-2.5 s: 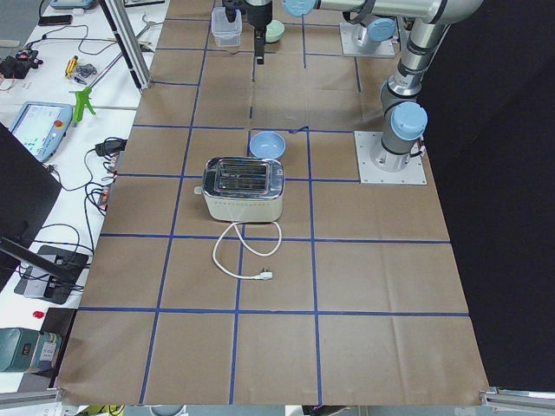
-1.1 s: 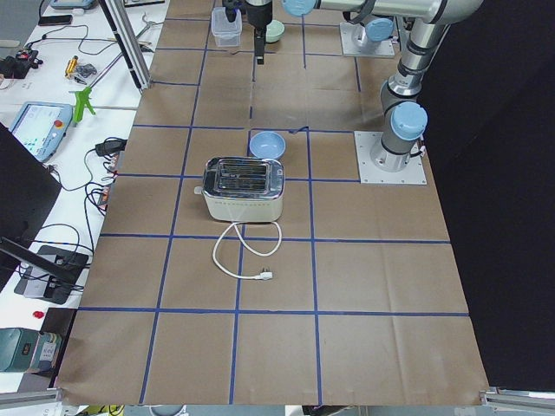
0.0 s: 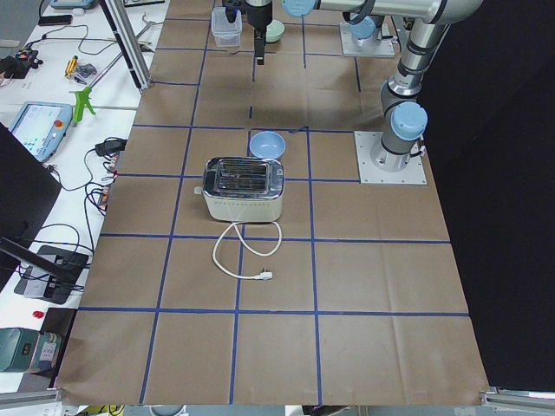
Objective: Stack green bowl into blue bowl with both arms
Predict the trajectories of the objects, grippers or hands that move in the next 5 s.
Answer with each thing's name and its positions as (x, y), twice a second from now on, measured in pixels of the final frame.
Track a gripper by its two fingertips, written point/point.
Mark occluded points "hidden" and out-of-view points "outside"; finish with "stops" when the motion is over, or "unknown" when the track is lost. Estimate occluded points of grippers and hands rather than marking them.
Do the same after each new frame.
blue bowl: (267, 146) (267, 146) (267, 146) (267, 146) (267, 146) (267, 146) (267, 145) (266, 145) (262, 130) (254, 102) (246, 77)
robot's left gripper: (261, 64)/(263, 47) (261, 65)/(262, 48) (258, 74)/(261, 57) (260, 90)/(263, 73) (265, 105)/(267, 88) (270, 124)/(273, 107) (268, 137)/(271, 121) (270, 136)/(270, 130) (267, 131)/(268, 130) (256, 98)/(256, 97) (249, 68)/(249, 67)
robot's right gripper: outside outside outside outside outside (277, 8)/outside (275, 19)/(276, 9) (279, 30)/(280, 20) (278, 30)/(279, 20) (276, 27)/(276, 23) (270, 16)/(270, 15)

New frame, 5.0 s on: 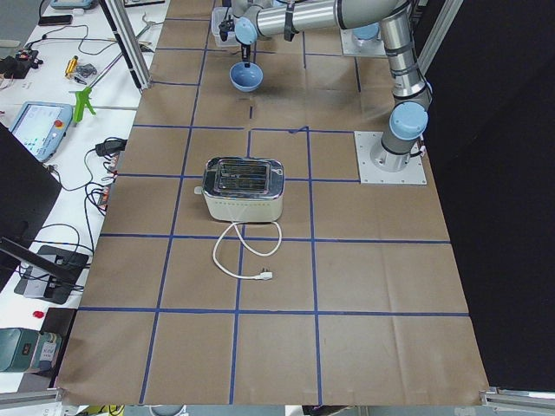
green bowl: hidden hidden hidden hidden hidden (250, 36) (250, 48) (252, 59) (253, 68) (254, 74) (253, 75)
robot's left gripper: (248, 68)/(248, 67) (255, 70)/(255, 69) (256, 73)/(257, 67) (254, 56)/(253, 42) (256, 54)/(256, 39) (269, 65)/(269, 48) (273, 68)/(273, 51) stops
robot's right gripper: (270, 17)/(271, 17) outside outside outside outside (256, 17)/(256, 16) (256, 40)/(256, 40) (255, 54)/(255, 54) (257, 63)/(257, 63) (258, 66)/(259, 64) (251, 61)/(254, 53)

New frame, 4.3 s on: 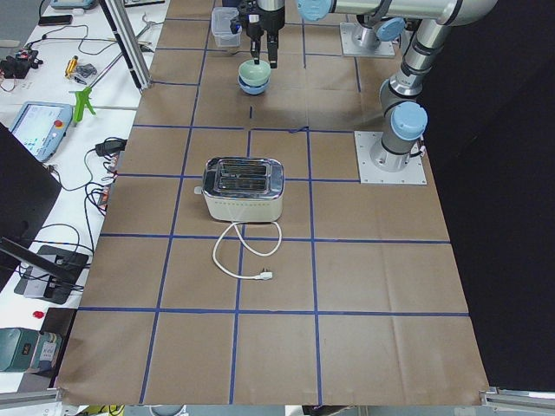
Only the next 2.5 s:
robot's right gripper: (259, 65)/(259, 64) (256, 66)/(258, 61) (248, 50)/(253, 41) (260, 19)/(264, 8) outside outside

